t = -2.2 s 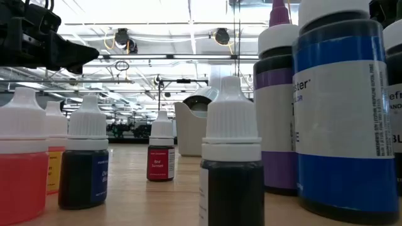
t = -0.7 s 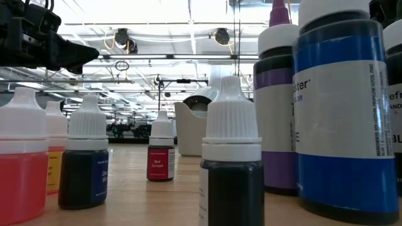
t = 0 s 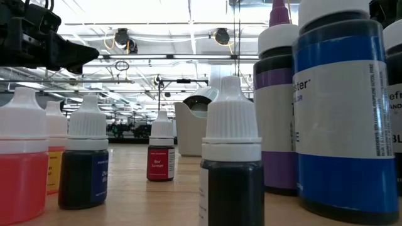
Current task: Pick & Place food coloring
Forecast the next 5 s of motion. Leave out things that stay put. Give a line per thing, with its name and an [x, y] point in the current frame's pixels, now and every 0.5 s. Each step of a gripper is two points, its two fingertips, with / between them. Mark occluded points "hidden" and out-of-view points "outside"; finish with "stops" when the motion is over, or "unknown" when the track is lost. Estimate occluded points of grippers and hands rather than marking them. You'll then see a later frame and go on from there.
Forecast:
robot's left gripper: [100, 54]/[97, 52] [100, 54]/[97, 52] [100, 54]/[97, 52] [100, 54]/[97, 52] [100, 54]/[97, 52] [100, 50]/[97, 47] [101, 53]/[98, 49] [102, 56]/[99, 52] [103, 46]/[100, 42] [106, 46]/[104, 43] [105, 47]/[104, 44]
robot's right gripper: [324, 50]/[324, 50] [324, 50]/[324, 50] [324, 50]/[324, 50] [324, 50]/[324, 50] [324, 49]/[324, 49] [324, 32]/[324, 32] outside outside outside outside outside/[394, 18]

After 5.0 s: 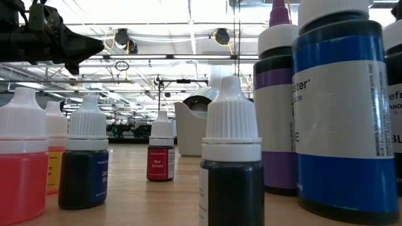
large black food coloring bottle: [400, 102] [400, 103] [400, 103] hidden hidden hidden [210, 21] [205, 78] [202, 106] [201, 116] [202, 119]
robot's right gripper: outside/[394, 18] outside/[375, 59] outside/[378, 61] outside/[390, 70] outside outside [213, 30]/[215, 33] [205, 77]/[208, 79] [203, 104]/[207, 104] [200, 113]/[205, 113] [199, 113]/[208, 114]

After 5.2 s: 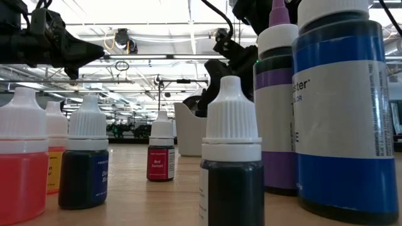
large black food coloring bottle: [203, 121] [203, 121] [203, 121] [203, 121] [203, 121] [201, 121] [197, 121] stops
robot's left gripper: [106, 53]/[105, 50] [107, 72]/[106, 69] [116, 83]/[116, 83] [154, 108]/[154, 108] [181, 122]/[181, 122] [180, 123]/[180, 123] [178, 123]/[178, 123] [177, 119]/[177, 119] [167, 120]/[167, 119] [155, 118]/[154, 117] [154, 117]/[153, 117]
robot's right gripper: [199, 112]/[209, 112] [212, 78]/[219, 80] [281, 60]/[281, 60] [322, 95]/[322, 95] [315, 121]/[315, 121] [286, 135]/[286, 135] [279, 138]/[279, 138] [284, 134]/[284, 134] [288, 116]/[288, 116] [315, 19]/[315, 19] outside/[313, 1]

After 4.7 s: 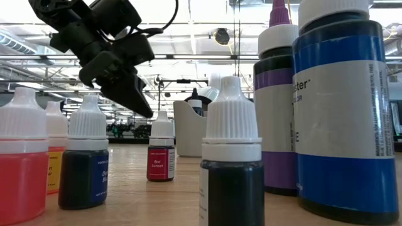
large green food coloring bottle: hidden hidden hidden hidden hidden hidden [202, 72] [195, 87] [195, 103] [195, 118] [195, 119]
robot's left gripper: [154, 118]/[153, 117] [154, 118]/[153, 117] [154, 118]/[153, 117] [154, 118]/[153, 117] [154, 117]/[153, 117] [156, 115]/[155, 115] [144, 109]/[142, 109] [136, 113]/[134, 114] [140, 110]/[138, 110] stops
robot's right gripper: outside outside/[302, 24] [350, 25]/[295, 55] [342, 70]/[296, 85] [323, 67]/[303, 74] outside [208, 43]/[210, 48] [186, 72]/[190, 75] [190, 93]/[194, 95] [185, 112]/[190, 113] [179, 110]/[189, 112]

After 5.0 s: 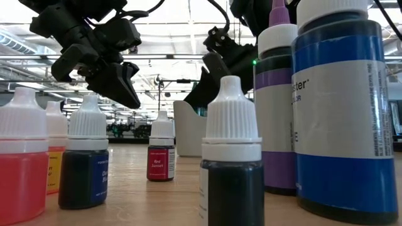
robot's left gripper: [141, 109]/[139, 109] [141, 109]/[139, 109] [147, 104]/[146, 105] [176, 33]/[175, 31] outside [265, 27]/[225, 4] outside [301, 44]/[267, 15] [295, 68]/[256, 47] [300, 74]/[265, 56] [310, 60]/[275, 32]
robot's right gripper: [180, 112]/[190, 113] [196, 38]/[202, 44] [275, 32]/[275, 32] [294, 60]/[294, 60] [295, 56]/[295, 56] [297, 53]/[297, 53] [297, 54]/[297, 54] [297, 57]/[297, 57] stops

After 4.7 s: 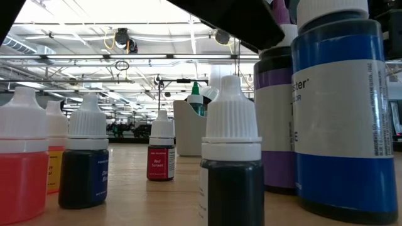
large purple food coloring bottle: [281, 103] [280, 102] [278, 78] [257, 61] [241, 63] [235, 78] hidden hidden hidden hidden hidden
robot's left gripper: [309, 63]/[273, 36] [302, 61]/[278, 42] [291, 38]/[279, 23] outside [245, 56]/[252, 52] [239, 63]/[245, 61] [234, 89]/[239, 88] [232, 98]/[237, 97] [232, 106]/[237, 106] [231, 107]/[236, 106] [230, 94]/[237, 93]

